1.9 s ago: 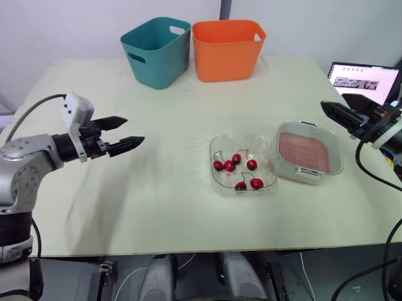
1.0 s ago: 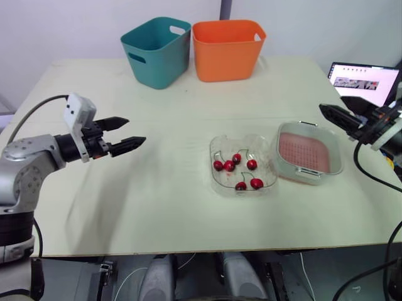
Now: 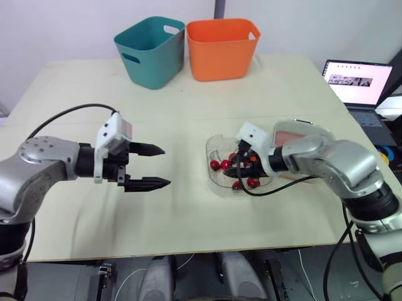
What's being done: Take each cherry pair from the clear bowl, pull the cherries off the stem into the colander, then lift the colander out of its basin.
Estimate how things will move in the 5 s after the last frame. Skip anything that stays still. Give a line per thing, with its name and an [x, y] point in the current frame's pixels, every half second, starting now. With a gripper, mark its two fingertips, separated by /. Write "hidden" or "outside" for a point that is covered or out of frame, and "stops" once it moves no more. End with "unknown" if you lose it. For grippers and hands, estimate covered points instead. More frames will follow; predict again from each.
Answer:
red cherry: [225, 165] [225, 165] [225, 166] [227, 167] [238, 152] [239, 124] [239, 107] [239, 107] [237, 107] [230, 108] [228, 113]
red cherry: [215, 166] [215, 166] [215, 166] [214, 167] [226, 152] [224, 127] [223, 112] [223, 111] [222, 111] [215, 111] [213, 116]
green cherry stem: [215, 155] [215, 155] [215, 155] [215, 157] [228, 139] [225, 110] [223, 93] [222, 93] [222, 92] [214, 92] [212, 97]
left gripper: [165, 152]/[171, 182] [167, 152]/[174, 181] [168, 150]/[177, 177] [166, 147]/[175, 174] [160, 132]/[170, 158] [202, 91]/[213, 111] [229, 71]/[239, 88] [233, 80]/[239, 91] [234, 83]/[235, 85] [227, 83]/[228, 86] [226, 89]/[227, 91]
right gripper: [223, 172]/[230, 159] [221, 171]/[229, 158] [219, 176]/[225, 161] [222, 174]/[227, 161] [231, 160]/[240, 147] [231, 130]/[236, 118] [230, 112]/[234, 100] [230, 111]/[233, 99] [230, 113]/[236, 94] [227, 123]/[237, 100] [221, 123]/[233, 103]

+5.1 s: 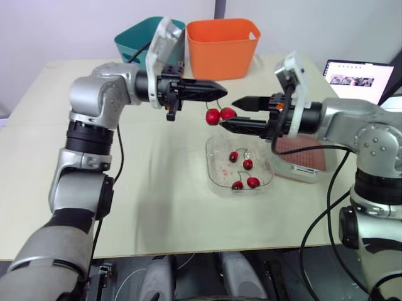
red cherry: [228, 115] [228, 114] [230, 126] [248, 138] [311, 138] [305, 152] [301, 151] hidden hidden hidden [296, 150]
red cherry: [213, 117] [213, 117] [214, 115] [213, 110] [208, 121] [210, 122] [212, 117] [214, 121] [215, 130] [216, 140] [267, 127]
green cherry stem: [212, 98] [213, 98] [216, 99] [217, 95] [211, 108] [213, 108] [216, 103] [217, 100] [217, 100] [217, 99] [213, 104]
left gripper: [226, 90]/[227, 93] [227, 90]/[229, 92] [227, 88]/[228, 90] [226, 83]/[227, 86] [221, 100]/[223, 103] [223, 100]/[224, 103] [226, 95]/[227, 97] [226, 91]/[228, 93] [226, 89]/[228, 91] [226, 87]/[227, 89] [220, 94]/[221, 97]
right gripper: [219, 123]/[232, 103] [221, 118]/[229, 107] [223, 129]/[231, 120] [241, 142]/[249, 132] [305, 138]/[317, 129] [289, 140]/[310, 126] [228, 131]/[244, 117] [203, 132]/[216, 119] [202, 139]/[214, 128] [202, 147]/[213, 138] [250, 133]/[262, 126]

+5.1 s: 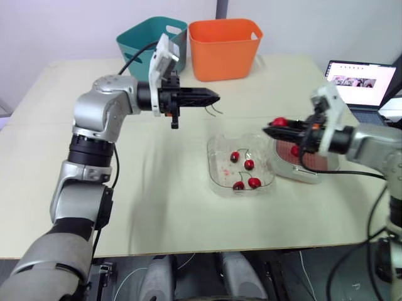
red cherry: [280, 124] [300, 140] hidden hidden hidden hidden [312, 139] [312, 139] hidden hidden hidden
green cherry stem: [212, 106] [211, 112] [184, 132] [157, 151] [142, 164] [142, 166] [139, 167] stops
left gripper: [219, 96]/[220, 98] [218, 104]/[220, 106] [191, 120]/[192, 122] [163, 137]/[165, 138] [136, 139]/[142, 142] [143, 128]/[152, 143] [188, 133]/[192, 163] [204, 142]/[207, 175] [198, 140]/[203, 172] [182, 135]/[189, 165] [178, 133]/[185, 163]
right gripper: [263, 129]/[274, 122] [285, 145]/[299, 136] [248, 154]/[260, 139] [211, 163]/[222, 143] [200, 164]/[210, 142] [226, 160]/[238, 143] [239, 164]/[254, 152] [233, 166]/[249, 153] [227, 166]/[242, 151] [225, 162]/[241, 149] [222, 163]/[237, 151]

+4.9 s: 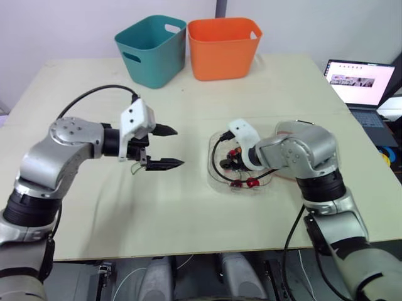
red cherry: hidden hidden [244, 166] [244, 167] [247, 160] [251, 142] [248, 98] [231, 94] [231, 95] [232, 94] [227, 96]
red cherry: [232, 155] [232, 156] [230, 158] [230, 159] [235, 154] [237, 138] [227, 93] [210, 95] [210, 95] [209, 93] [204, 97]
red cherry: [252, 182] [258, 185] [258, 185] [258, 185] [261, 184] stops
red cherry: [236, 184] [242, 187] [242, 187] [242, 188] [246, 189] stops
green cherry stem: hidden hidden hidden hidden hidden hidden [238, 76] [219, 72] [219, 73] [218, 72] [213, 76]
green cherry stem: [243, 174] [247, 176] [247, 176] hidden hidden [252, 177] stops
clear plastic bowl: [241, 162] [244, 166] stops
left gripper: [178, 133]/[185, 162] [179, 135]/[186, 164] [182, 135]/[188, 164] [186, 134]/[192, 163] [182, 133]/[189, 161] [180, 120]/[186, 147] [192, 71]/[198, 96] [226, 64]/[232, 83] [235, 65]/[238, 74] [235, 66]/[237, 69] [229, 73]/[230, 75]
right gripper: [220, 164]/[236, 151] [227, 162]/[239, 151] [223, 168]/[240, 150] [230, 177]/[245, 159] [239, 168]/[251, 154] [246, 147]/[254, 135] [240, 104]/[246, 90] [224, 101]/[228, 85] [224, 101]/[227, 86] [226, 109]/[231, 85] [225, 109]/[236, 87]

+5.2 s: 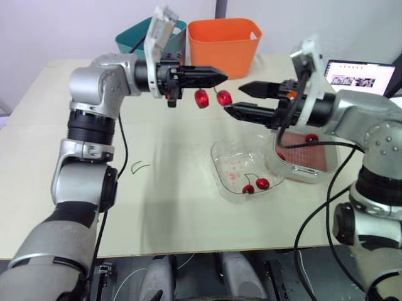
red cherry: [224, 98] [225, 99] [228, 100] [232, 113] [277, 127] [299, 143] [295, 150] [295, 148] [294, 147] hidden hidden
red cherry: [202, 99] [203, 101] [204, 101] [205, 96] [204, 101] [203, 112] [203, 111] [204, 108] [206, 108] [209, 114] [233, 124]
green cherry stem: [210, 78] [212, 80] [213, 81] [215, 79] [215, 86] [213, 98] [213, 98] [215, 95] stops
left gripper: [226, 76]/[227, 78] [228, 78]/[229, 80] [229, 77]/[230, 80] [229, 72]/[230, 74] [226, 79]/[227, 81] [223, 93]/[225, 95] [225, 92]/[226, 94] [227, 89]/[229, 91] [230, 90]/[231, 93] [228, 88]/[230, 90] [227, 84]/[228, 87]
right gripper: [224, 108]/[238, 88] [212, 108]/[227, 93] [214, 104]/[226, 93] [218, 116]/[229, 108] [263, 129]/[275, 122] [288, 135]/[308, 127] [247, 127]/[265, 116] [212, 118]/[225, 107] [197, 114]/[209, 106] [195, 118]/[206, 111] [220, 126]/[231, 120]

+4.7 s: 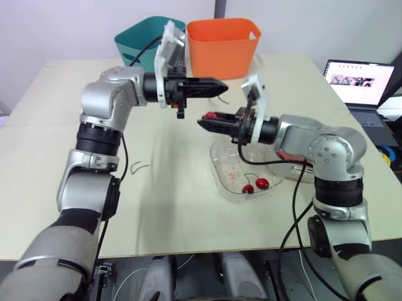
red cherry: [210, 118] [249, 127] hidden hidden hidden hidden hidden [302, 162] [303, 161] stops
green cherry stem: [217, 95] [216, 93] [197, 108] [177, 123] [159, 139] [142, 159] [128, 174] stops
left gripper: [227, 86]/[229, 88] [227, 83]/[228, 86] [206, 98]/[207, 100] [185, 113]/[187, 115] [164, 127]/[166, 129] [139, 141]/[148, 144] [126, 147]/[138, 155] [157, 129]/[163, 152] [169, 137]/[175, 164] [182, 146]/[186, 176] [194, 155]/[198, 187]
right gripper: [197, 121]/[208, 114] [236, 130]/[246, 124] [231, 138]/[241, 126] [226, 145]/[235, 128] [219, 154]/[228, 132] [206, 166]/[214, 142] [207, 171]/[214, 147] [260, 145]/[272, 130] [259, 159]/[269, 145] [258, 173]/[266, 161] [256, 187]/[263, 176]

